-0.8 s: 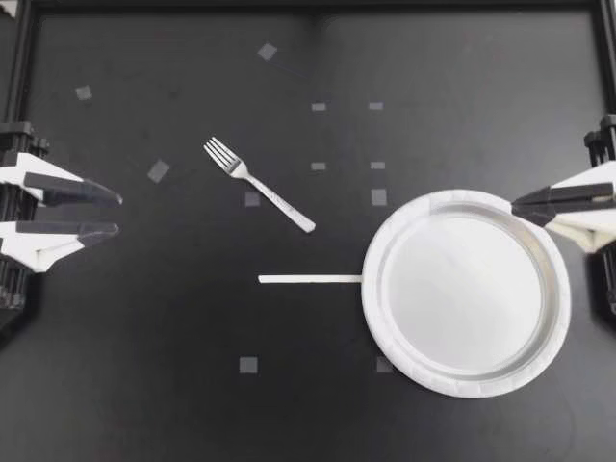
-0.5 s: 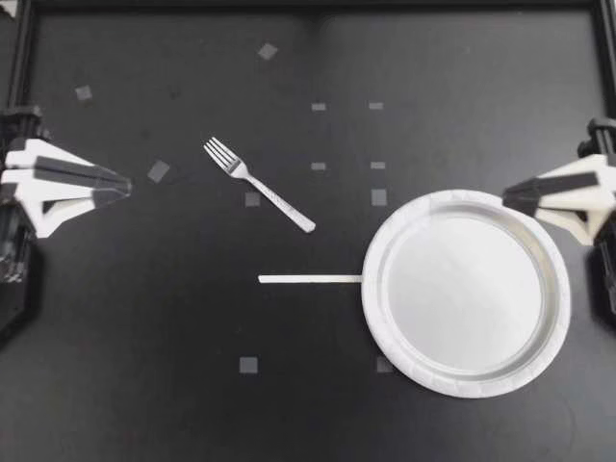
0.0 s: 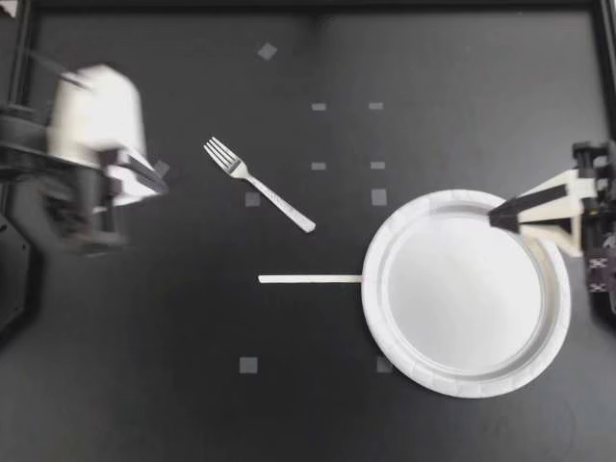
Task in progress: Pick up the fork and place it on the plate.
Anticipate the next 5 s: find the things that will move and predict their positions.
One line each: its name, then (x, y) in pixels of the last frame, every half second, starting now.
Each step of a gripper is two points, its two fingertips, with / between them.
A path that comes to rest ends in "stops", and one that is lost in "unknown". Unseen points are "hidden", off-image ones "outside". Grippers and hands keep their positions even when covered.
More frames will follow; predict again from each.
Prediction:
silver fork: (258, 185) (258, 185) (258, 185) (258, 185) (258, 185) (258, 185) (275, 173) (302, 154) (327, 152) (346, 167) (357, 191)
robot's left gripper: (145, 175)/(145, 175) (208, 145)/(196, 199) (241, 125)/(226, 170) (245, 138)/(232, 182) (251, 138)/(241, 174) (245, 145)/(237, 177) (245, 160)/(242, 170) (275, 131)/(275, 134) (302, 150)/(303, 153) (321, 162)/(321, 164) (334, 194)/(334, 196)
robot's right gripper: (507, 214)/(507, 214) (504, 214)/(504, 214) (503, 212)/(503, 212) (504, 213)/(504, 213) (505, 214)/(505, 214) (513, 213)/(513, 213) (513, 214)/(513, 214) (503, 213)/(503, 213) (494, 234)/(488, 168) (478, 225)/(476, 166) (482, 217)/(488, 151)

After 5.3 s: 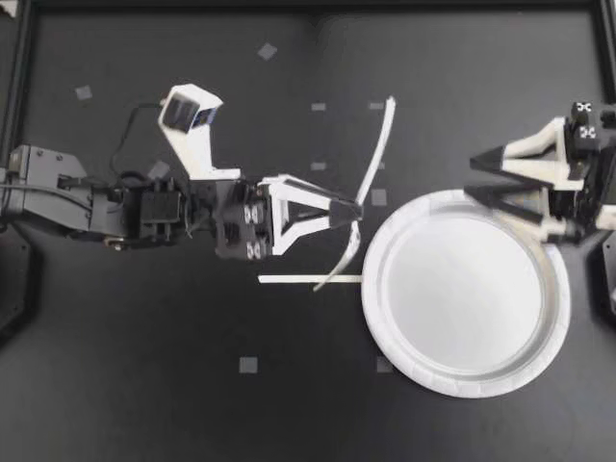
silver fork: (359, 199) (389, 250) (404, 240) (411, 244) (415, 252) (411, 253) (451, 239) (491, 207) (508, 232) (518, 240) (518, 220)
robot's left gripper: (335, 205)/(335, 206) (364, 253)/(364, 253) (384, 236)/(385, 236) (388, 250)/(389, 250) (394, 251)/(395, 251) (391, 251)/(397, 260) (322, 164)/(336, 213) (321, 185)/(324, 248) (328, 213)/(322, 280) (329, 214)/(320, 281) (329, 226)/(318, 294)
robot's right gripper: (480, 201)/(490, 156) (484, 122)/(494, 115) (450, 179)/(456, 172) (453, 176)/(461, 169) (447, 177)/(447, 175) (446, 179)/(446, 175) (487, 181)/(486, 171) (560, 173)/(556, 163) (575, 198)/(572, 188) (590, 214)/(586, 204) (600, 201)/(597, 191)

